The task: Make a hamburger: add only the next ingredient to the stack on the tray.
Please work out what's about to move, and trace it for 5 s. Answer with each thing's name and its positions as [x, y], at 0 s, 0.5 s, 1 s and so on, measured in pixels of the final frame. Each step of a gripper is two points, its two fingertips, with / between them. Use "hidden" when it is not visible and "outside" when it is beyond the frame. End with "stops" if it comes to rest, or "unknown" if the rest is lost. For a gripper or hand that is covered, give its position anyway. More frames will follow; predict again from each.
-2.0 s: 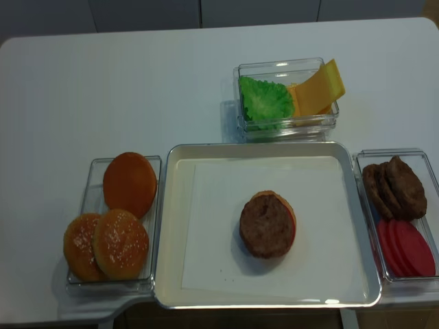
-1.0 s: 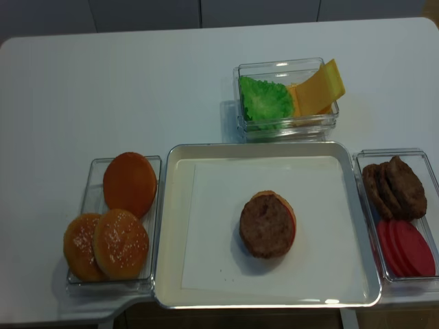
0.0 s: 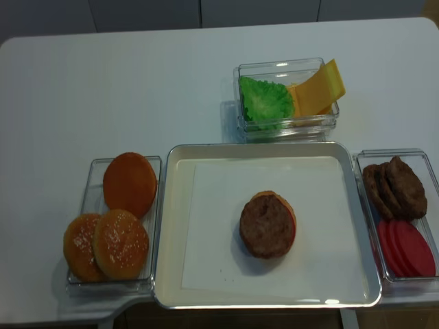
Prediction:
yellow cheese slice: [320, 88] [320, 88] [320, 88] [320, 88] [320, 88] [320, 88] [319, 89] [319, 90] [319, 90] [326, 88] [318, 119]
black robot gripper: outside [425, 215]/[436, 226] [383, 141]/[401, 152] [351, 104]/[375, 112] [336, 86]/[362, 95] [329, 88]/[352, 97] [331, 88]/[346, 95] [336, 88]/[340, 91] [336, 87]/[340, 91] [339, 80]/[343, 83] [329, 111]/[333, 115]

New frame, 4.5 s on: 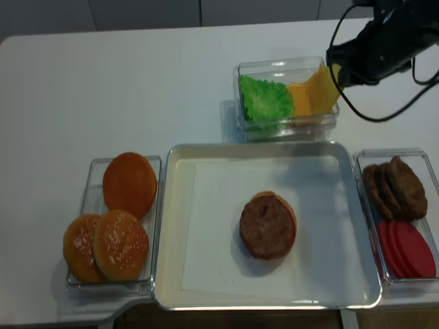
yellow cheese slice: [326, 88] [317, 120] [309, 153] [301, 185] [253, 210] [248, 217] [257, 217] [264, 218] [268, 224] stops
black robot gripper: [339, 80]/[343, 83] [329, 112]/[332, 116] [319, 144]/[322, 149] [308, 177]/[311, 182] [259, 199]/[262, 204] [255, 207]/[259, 212] [265, 208]/[269, 213] [271, 208]/[275, 213] [273, 212]/[284, 220] [287, 204]/[302, 216] [314, 188]/[330, 202]

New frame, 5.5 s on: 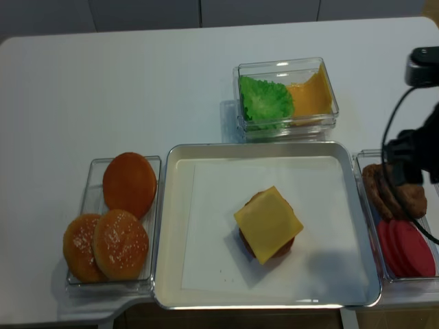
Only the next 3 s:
black robot gripper: [387, 164]/[400, 181] [426, 231]/[437, 245] outside outside outside outside outside

